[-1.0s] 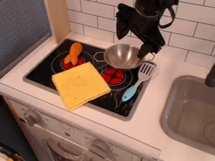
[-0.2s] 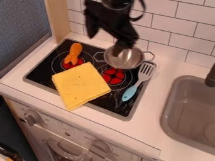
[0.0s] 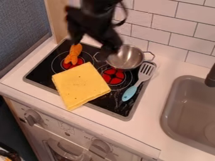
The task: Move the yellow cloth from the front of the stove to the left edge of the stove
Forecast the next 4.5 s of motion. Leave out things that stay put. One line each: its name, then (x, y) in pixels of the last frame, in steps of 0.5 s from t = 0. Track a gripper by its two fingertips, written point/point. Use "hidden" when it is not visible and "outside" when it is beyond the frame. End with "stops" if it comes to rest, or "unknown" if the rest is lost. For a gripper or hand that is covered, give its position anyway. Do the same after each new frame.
yellow cloth: (80, 85) (80, 85) (80, 85) (80, 85) (74, 81) (61, 76) (49, 73) (41, 73) (34, 73) (34, 73)
black robot gripper: (75, 44)/(100, 61) (67, 71)/(91, 83) (69, 75)/(91, 85) (71, 80)/(91, 89) (65, 79)/(85, 86) (52, 74)/(72, 81) (38, 71)/(58, 77) (29, 71)/(50, 77) (20, 71)/(42, 77) (19, 54)/(42, 60)

